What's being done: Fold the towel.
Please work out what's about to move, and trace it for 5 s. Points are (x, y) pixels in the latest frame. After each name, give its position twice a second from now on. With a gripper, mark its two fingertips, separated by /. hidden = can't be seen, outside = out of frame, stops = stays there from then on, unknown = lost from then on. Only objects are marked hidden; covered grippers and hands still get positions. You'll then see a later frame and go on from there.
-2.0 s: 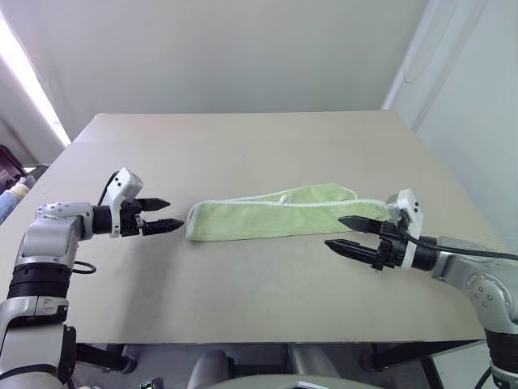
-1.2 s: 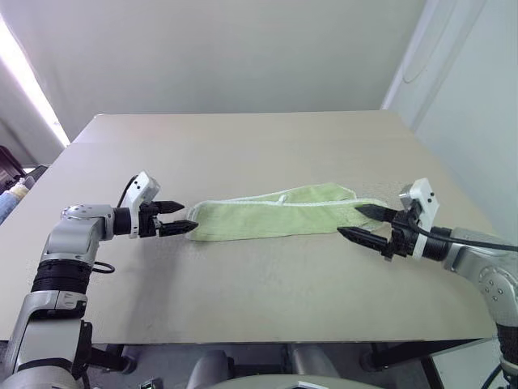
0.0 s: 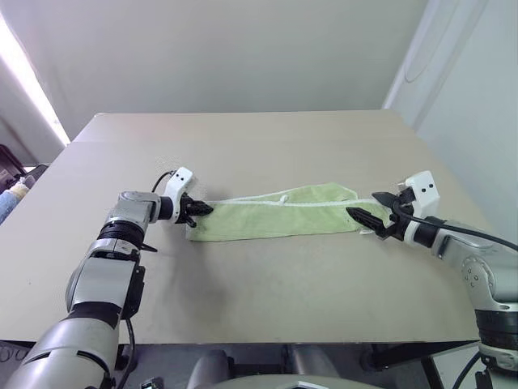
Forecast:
light green towel: (287, 213) (286, 212) (283, 212) (278, 212) (274, 212) (275, 182) (278, 144) (278, 118) (267, 180) (264, 224) (257, 250)
left gripper: (214, 210)/(205, 203) (212, 205)/(209, 203) (205, 201)/(202, 199) (202, 204)/(199, 202) (199, 207)/(197, 204) (191, 165)/(189, 162) (180, 113)/(178, 110) (172, 78)/(171, 74) (174, 148)/(172, 145) (163, 210)/(161, 208) (150, 238)/(147, 235)
right gripper: (346, 208)/(372, 194) (346, 208)/(372, 193) (346, 212)/(372, 198) (346, 221)/(369, 208) (346, 229)/(367, 218) (367, 182)/(378, 176) (389, 126)/(394, 121) (401, 99)/(403, 96) (376, 186)/(380, 182) (377, 241)/(381, 237) (373, 272)/(377, 267)

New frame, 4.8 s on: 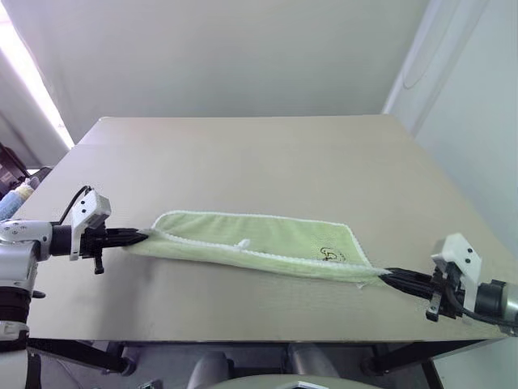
light green towel: (259, 247) (255, 255) (261, 245) (259, 243) (257, 242) (257, 242) (252, 242) (250, 242) (251, 242) (250, 241) (275, 237)
left gripper: (149, 237)/(146, 234) (151, 239)/(149, 237) (161, 211)/(159, 208) (166, 212)/(164, 210) (172, 216)/(165, 210) (166, 194)/(146, 183) (201, 213)/(192, 195) (222, 229)/(220, 206) (222, 234)/(221, 211) (221, 230)/(219, 207) (220, 227)/(217, 204)
right gripper: (378, 276)/(382, 271) (366, 267)/(370, 262) (363, 242)/(368, 238) (356, 237)/(360, 233) (346, 233)/(355, 226) (360, 205)/(384, 203) (339, 237)/(349, 246) (330, 257)/(334, 274) (339, 249)/(347, 274) (346, 240)/(353, 260) (374, 234)/(377, 240)

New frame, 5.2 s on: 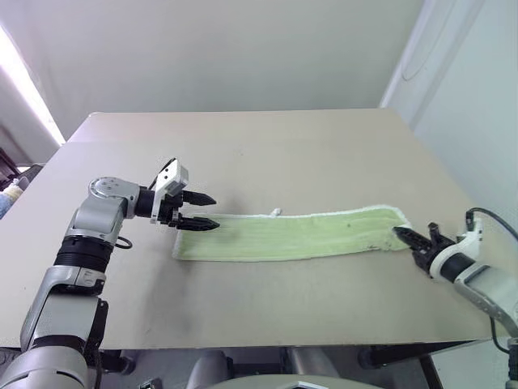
light green towel: (291, 235) (312, 232) (297, 235) (285, 235) (274, 236) stops
left gripper: (220, 225)/(217, 203) (220, 220)/(216, 198) (222, 220)/(217, 199) (223, 220)/(218, 199) (223, 220)/(219, 199) (220, 223)/(214, 202) (215, 227)/(209, 206) (210, 230)/(204, 210) (205, 229)/(200, 231) (217, 229)/(202, 236) (212, 237)/(208, 239)
right gripper: (393, 228)/(396, 233) (408, 215)/(411, 220) (365, 220)/(369, 225) (330, 228)/(333, 233) (295, 237)/(298, 241) (290, 236)/(298, 237) (288, 234)/(302, 231) (287, 232)/(307, 224) (300, 192)/(330, 189) (302, 199)/(330, 199) (303, 200)/(333, 200)

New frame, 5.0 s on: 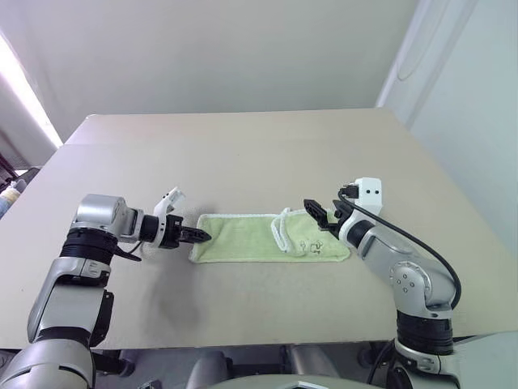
light green towel: (270, 237) (245, 237) (228, 235) (245, 233) (255, 233) (261, 234) (260, 234) (259, 234) (255, 236) (261, 236) (260, 237)
left gripper: (212, 237)/(208, 239) (182, 237)/(179, 239) (175, 223)/(172, 225) (224, 210)/(221, 211) (262, 216)/(259, 218) (284, 218)/(281, 219) (288, 218)/(285, 219) (289, 205)/(284, 206) (290, 207)/(280, 209) (227, 220)/(216, 201) (241, 237)/(231, 214)
right gripper: (303, 200)/(333, 200) (293, 216)/(320, 211) (288, 234)/(311, 222) (289, 244)/(312, 228) (293, 246)/(318, 232) (300, 252)/(324, 237) (299, 255)/(324, 239) (297, 251)/(321, 235) (295, 243)/(320, 228) (253, 219)/(276, 203) (253, 242)/(275, 222)

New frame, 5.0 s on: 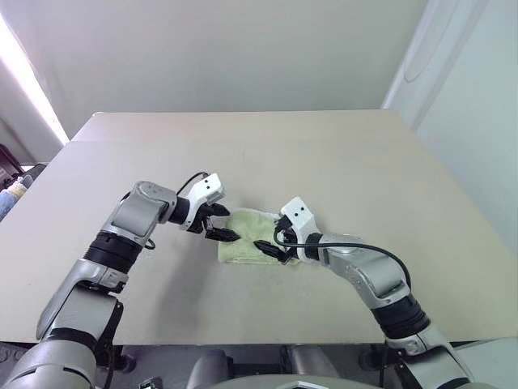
light green towel: (260, 237) (259, 238) (259, 237) (259, 237) (259, 237) (259, 237) (259, 236) (260, 236) (259, 235) (289, 188) (346, 191)
left gripper: (241, 237)/(231, 214) (238, 243)/(229, 218) (228, 234)/(220, 213) (225, 236)/(218, 212) (225, 245)/(222, 218) (210, 262)/(215, 231) (210, 261)/(215, 230) (210, 260)/(215, 229) (215, 256)/(217, 225) (221, 241)/(219, 214) (236, 211)/(231, 186)
right gripper: (253, 242)/(275, 222) (255, 237)/(277, 219) (267, 218)/(289, 206) (263, 247)/(283, 221) (259, 268)/(265, 229) (262, 267)/(263, 229) (262, 261)/(258, 226) (265, 257)/(258, 228) (268, 246)/(265, 240) (301, 191)/(299, 186) (351, 199)/(352, 194)

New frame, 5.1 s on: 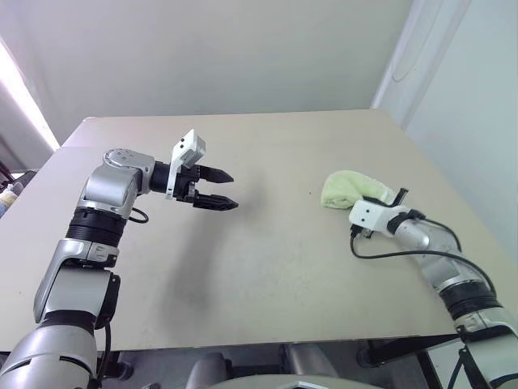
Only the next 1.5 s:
right gripper: (361, 201)/(363, 196) (351, 206)/(359, 198) (344, 200)/(357, 190) (337, 194)/(355, 182)

